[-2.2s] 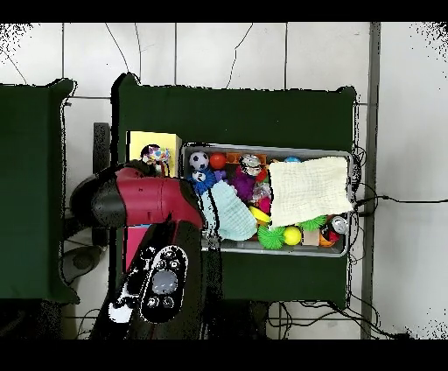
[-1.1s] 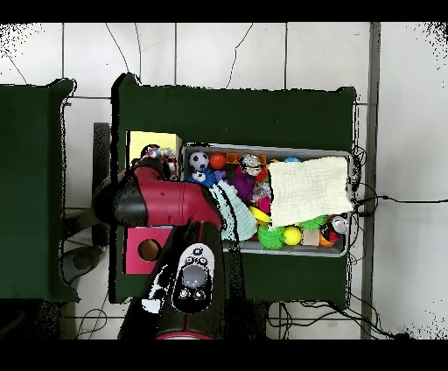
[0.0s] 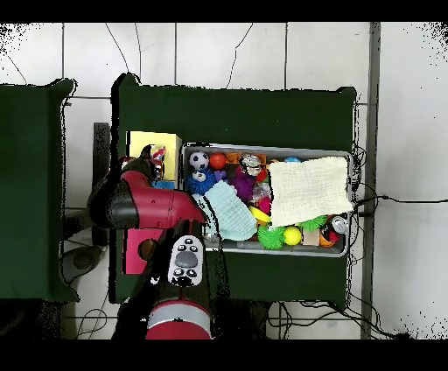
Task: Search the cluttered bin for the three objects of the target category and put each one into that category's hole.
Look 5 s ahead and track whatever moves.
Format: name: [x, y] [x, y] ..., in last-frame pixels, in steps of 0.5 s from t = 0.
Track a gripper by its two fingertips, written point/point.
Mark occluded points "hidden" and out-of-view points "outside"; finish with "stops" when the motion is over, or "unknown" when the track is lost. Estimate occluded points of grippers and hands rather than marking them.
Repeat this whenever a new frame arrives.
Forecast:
robot gripper: [145, 154]/[162, 157] [142, 157]/[160, 159] [141, 157]/[162, 159] [140, 159]/[163, 162] [131, 168]/[156, 172] [123, 174]/[150, 179] [123, 174]/[150, 179] [157, 167]/[184, 170] [207, 166]/[234, 167] [254, 166]/[280, 166] [243, 165]/[270, 165]

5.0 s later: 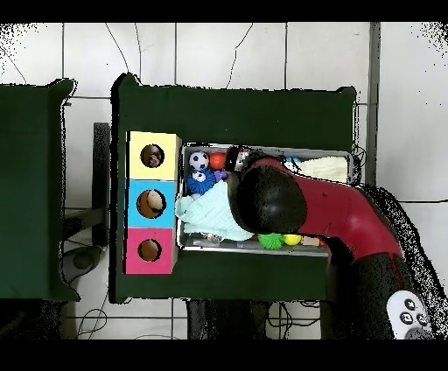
robot gripper: [243, 165]/[270, 165] [236, 167]/[262, 167] [235, 173]/[260, 170] [232, 183]/[254, 174] [225, 192]/[242, 178] [213, 197]/[227, 180] [202, 197]/[215, 180] [201, 194]/[213, 177] [203, 190]/[212, 172] [204, 183]/[210, 165] [203, 174]/[207, 155]

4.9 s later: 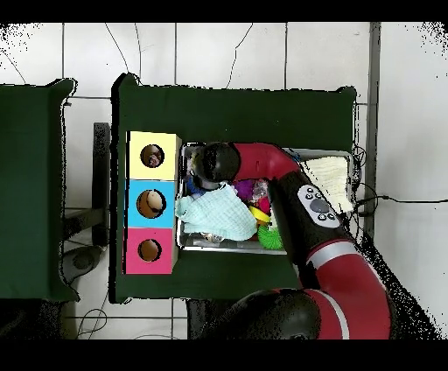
robot gripper: [203, 176]/[207, 157] [202, 167]/[204, 148] [204, 172]/[206, 152] [208, 185]/[210, 165] [208, 198]/[208, 178] [205, 209]/[203, 189] [199, 214]/[196, 193] stops

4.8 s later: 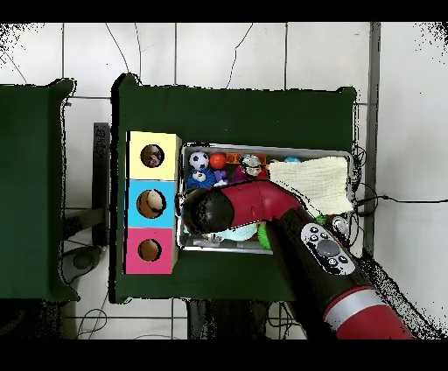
light blue cloth: [218, 214] [218, 214] [217, 214] [216, 214] [217, 214] [219, 213] [228, 213] [238, 214] [244, 212] [257, 206] [276, 197]
robot gripper: [196, 214]/[193, 195] [198, 217]/[195, 198] [199, 221]/[196, 204] [201, 219]/[199, 209] [203, 216]/[202, 212] [209, 215]/[209, 211] [223, 213]/[222, 209] [236, 211]/[235, 207] [245, 209]/[244, 205] [259, 201]/[258, 197] [282, 190]/[281, 185]

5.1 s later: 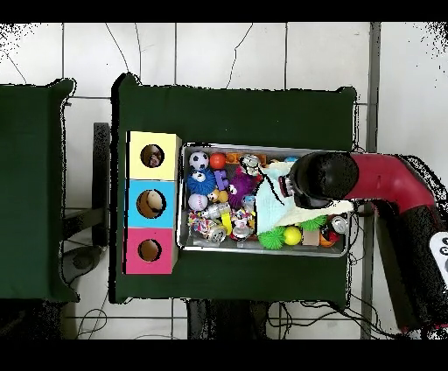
light blue cloth: [281, 195] [288, 190] [290, 189] [293, 178] [298, 165] [300, 162] [299, 166] stops
robot gripper: [289, 186]/[288, 182] [303, 182]/[302, 178] [305, 182]/[305, 178] [310, 170]/[309, 166] [316, 157]/[315, 153] [318, 155]/[317, 147] [323, 165]/[319, 146] [323, 165]/[319, 146] [316, 170]/[311, 150] [293, 184]/[285, 165] [265, 199]/[255, 180]

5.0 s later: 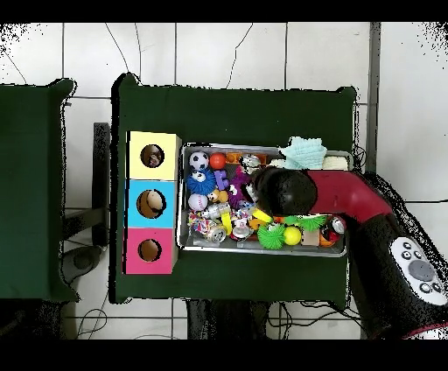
robot gripper: [262, 200]/[252, 182] [234, 211]/[225, 194] [219, 216]/[210, 199] [214, 216]/[205, 199] [214, 215]/[206, 199] [216, 215]/[208, 198] [216, 216]/[208, 198] [213, 228]/[204, 210] [207, 237]/[198, 220] [206, 240]/[198, 223] [208, 240]/[199, 224]

